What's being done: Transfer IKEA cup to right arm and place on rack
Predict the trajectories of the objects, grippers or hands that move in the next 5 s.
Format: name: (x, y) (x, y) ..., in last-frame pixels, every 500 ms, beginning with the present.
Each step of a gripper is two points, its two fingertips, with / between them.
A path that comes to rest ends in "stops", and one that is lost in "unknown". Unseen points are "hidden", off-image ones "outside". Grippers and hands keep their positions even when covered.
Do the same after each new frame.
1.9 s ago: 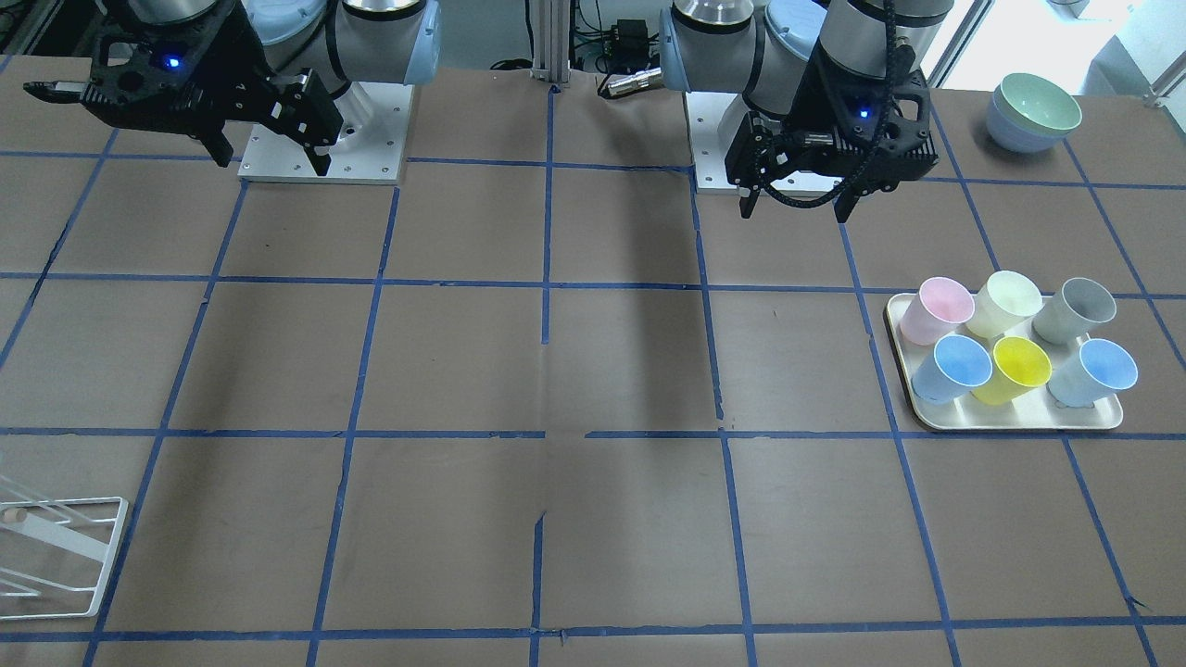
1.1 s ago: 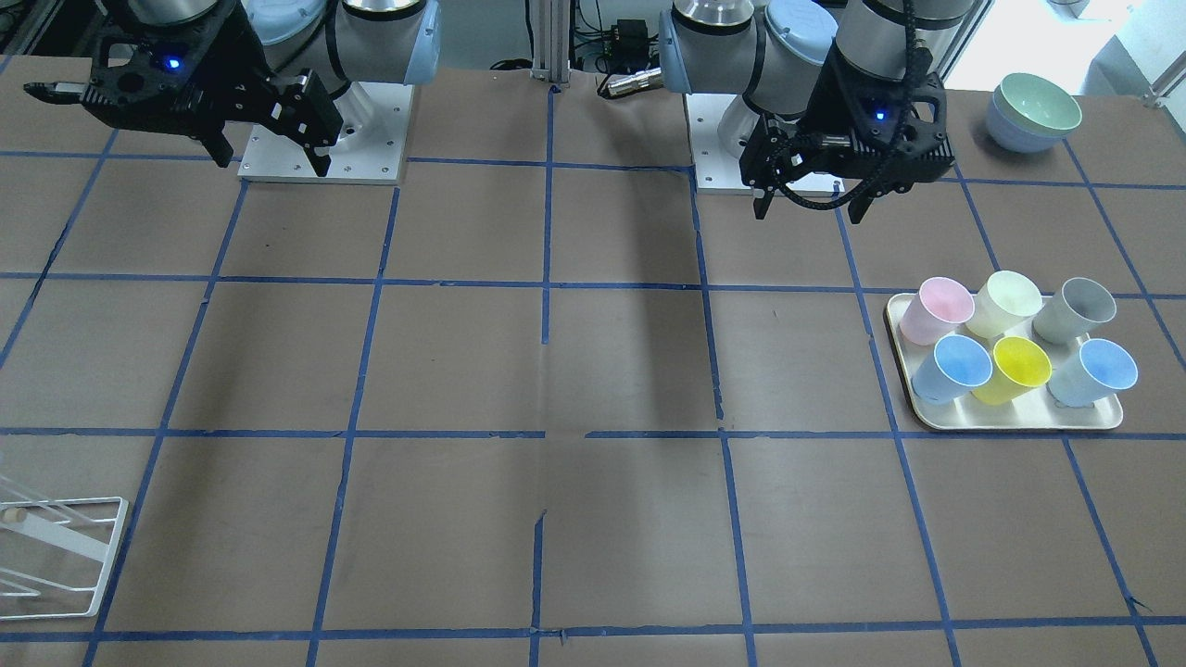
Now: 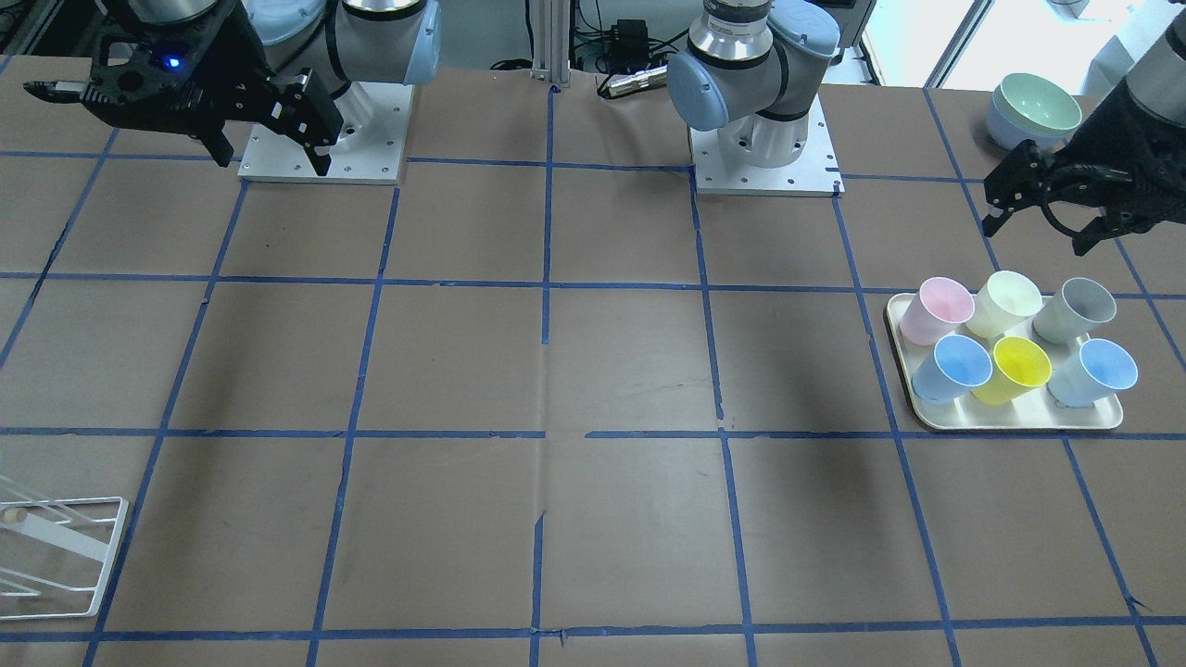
grey plastic cup: (1073, 309) (1073, 309) (1073, 309) (1073, 309) (1073, 309) (1073, 309) (1074, 309) (1078, 308) (1086, 301) (1088, 282) (1080, 256)
robot's left gripper: (1069, 250)/(985, 234) (1155, 291)/(1076, 268) (1173, 320)/(1104, 299) (1158, 314)/(1096, 296) (1151, 316)/(1092, 301) (1136, 319)/(1079, 304) (1126, 322)/(1076, 308) (1100, 319)/(1094, 317) (1105, 312)/(1103, 311) (1152, 284)/(1150, 283) (1137, 258)/(1135, 257)

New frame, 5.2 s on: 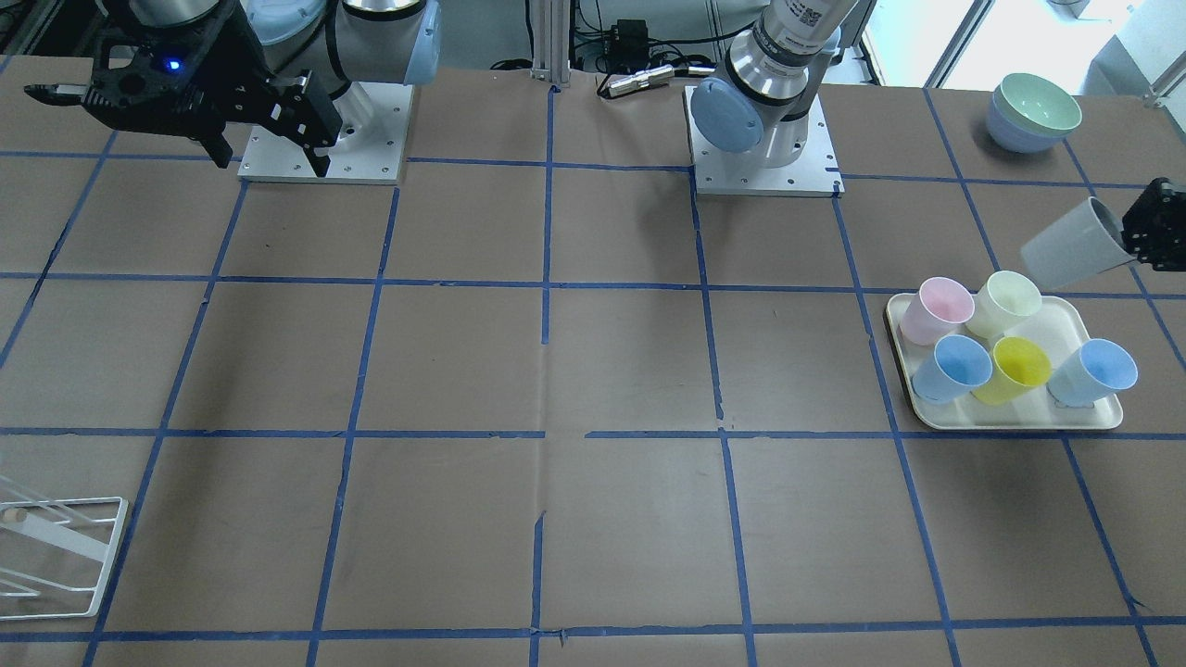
grey plastic cup: (1077, 245) (961, 241) (845, 237) (725, 205) (602, 148) (518, 109) (515, 108) (512, 106) (511, 106) (511, 107) (496, 115)
robot's left gripper: (1094, 264)/(1092, 262) (966, 279)/(966, 277) (836, 268)/(836, 266) (707, 235)/(707, 233) (570, 174)/(569, 172) (524, 135)/(524, 133) (520, 132)/(519, 130) (519, 134)/(519, 131) (520, 134)/(519, 132) (521, 140)/(520, 136) (540, 155)/(529, 105)
robot's right gripper: (322, 174)/(235, 167) (355, 171)/(292, 183) (398, 103)/(379, 154) (405, 71)/(420, 147) (403, 78)/(427, 168) (413, 95)/(440, 178) (442, 75)/(468, 156) (453, 67)/(480, 146) (463, 79)/(485, 142) (469, 82)/(487, 137) (449, 83)/(470, 140)

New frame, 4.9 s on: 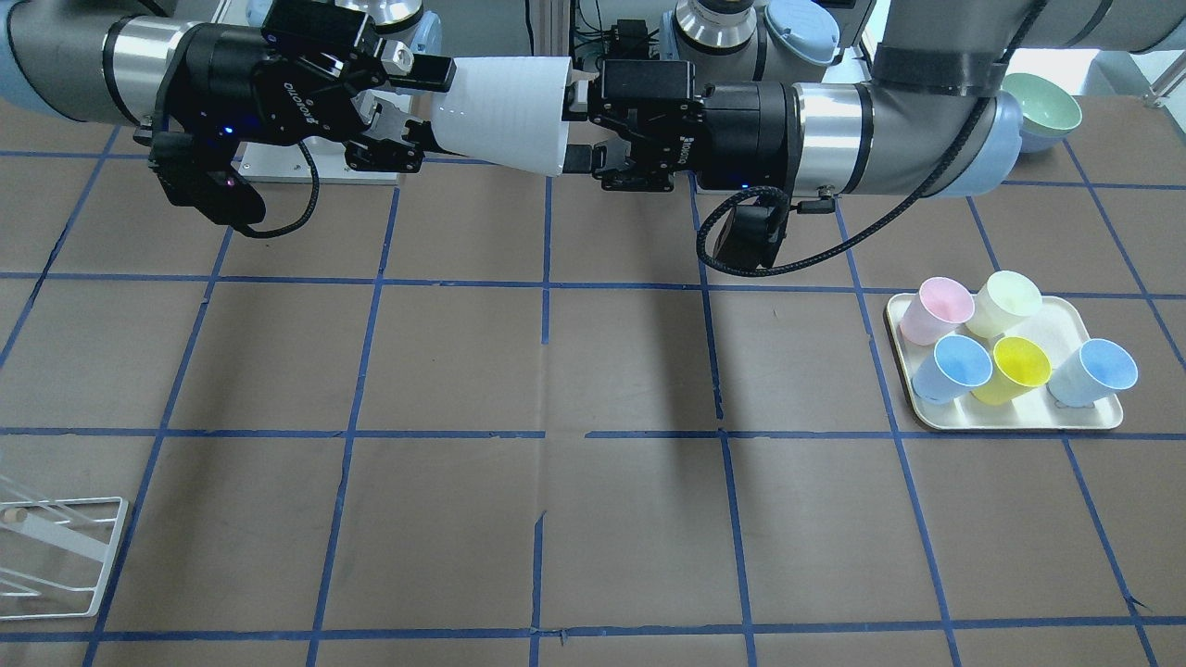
grey plastic cup: (500, 113) (458, 130) (367, 186) (284, 240) (235, 276) (149, 311) (72, 344) (33, 366) (15, 390) (0, 414) (2, 434)
robot's left gripper: (538, 155)/(527, 107) (555, 149)/(542, 95) (607, 190)/(563, 145) (748, 296)/(673, 277) (839, 302)/(749, 298) (848, 273)/(760, 273) (853, 261)/(765, 262) stops
robot's right gripper: (450, 83)/(471, 140) (393, 100)/(422, 157) (276, 150)/(316, 201) (252, 208)/(253, 240) (205, 265)/(175, 278) (133, 303)/(78, 311) (93, 318)/(29, 329) (44, 339)/outside (10, 362)/outside outside outside

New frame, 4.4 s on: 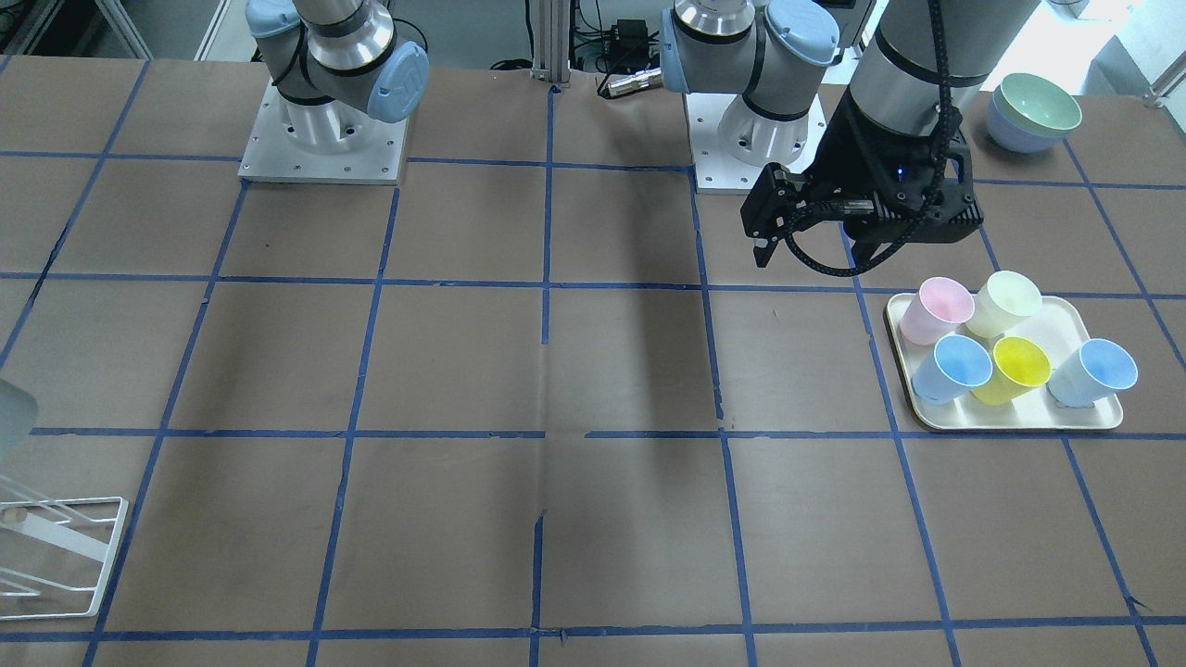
grey plastic cup: (0, 409) (2, 430) (4, 450) (6, 470) (15, 475) (24, 479) stops
robot's right gripper: outside outside outside (9, 448)/outside (19, 465)/outside (22, 473)/outside (6, 440)/outside (35, 302)/outside (150, 213)/(57, 212) (270, 160)/(178, 159) (334, 176)/(242, 174)

